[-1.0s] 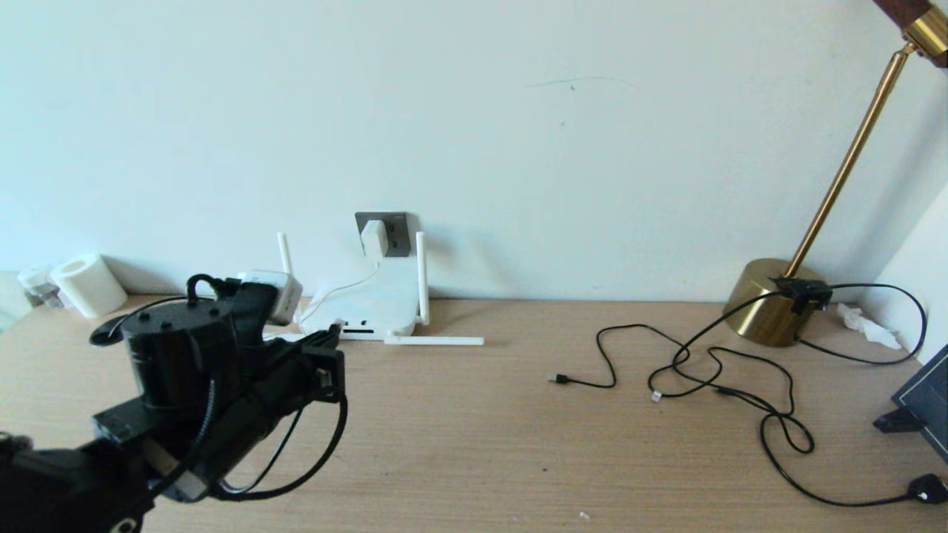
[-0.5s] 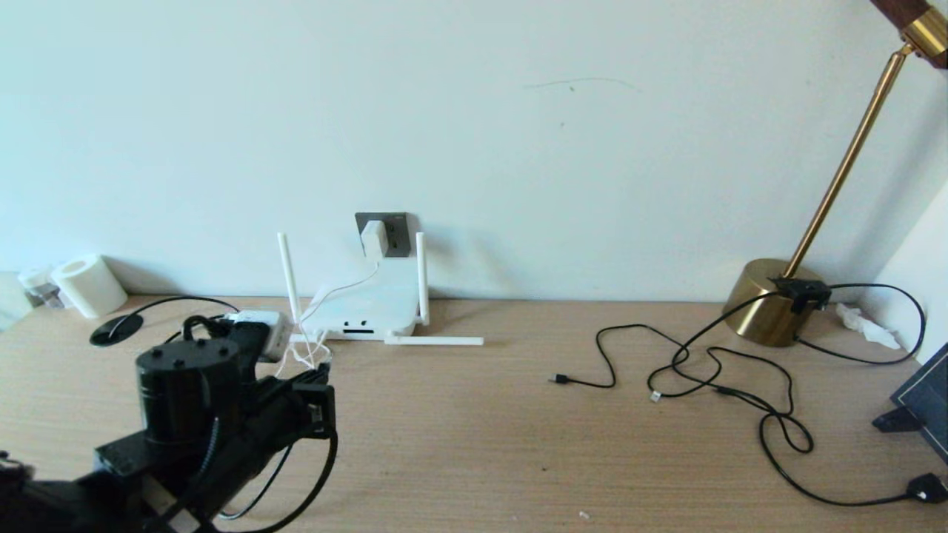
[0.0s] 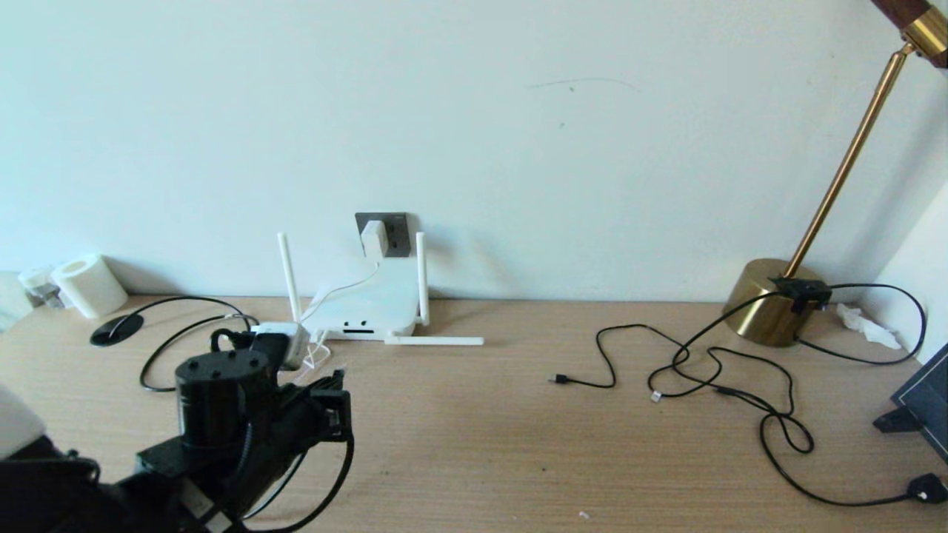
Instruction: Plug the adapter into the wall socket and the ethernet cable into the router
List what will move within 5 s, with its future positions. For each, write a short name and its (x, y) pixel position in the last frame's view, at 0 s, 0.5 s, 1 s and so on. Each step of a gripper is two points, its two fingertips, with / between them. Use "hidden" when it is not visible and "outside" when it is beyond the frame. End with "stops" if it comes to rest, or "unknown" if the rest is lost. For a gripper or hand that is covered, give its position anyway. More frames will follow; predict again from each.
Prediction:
black ethernet cable: (227, 403) (232, 405) (237, 395) (240, 387) (236, 380) (235, 376) stops
robot's left gripper: (333, 378)/(336, 378) (347, 393)/(351, 393) (354, 374)/(356, 374) (356, 362)/(359, 362) (351, 346)/(353, 346) (354, 339)/(357, 339) (359, 337)/(362, 337) stops

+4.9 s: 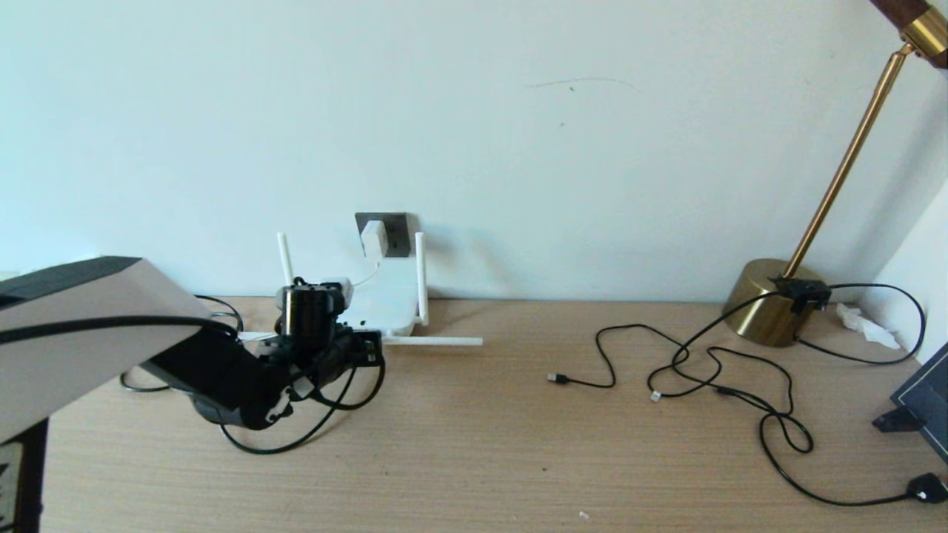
robot's left gripper: (361, 332)/(364, 332) (360, 328)/(363, 328) (360, 324)/(363, 324) (362, 324)/(364, 325) (347, 319)/(376, 319) (333, 319)/(384, 320) (264, 300)/(307, 303) outside outside outside outside

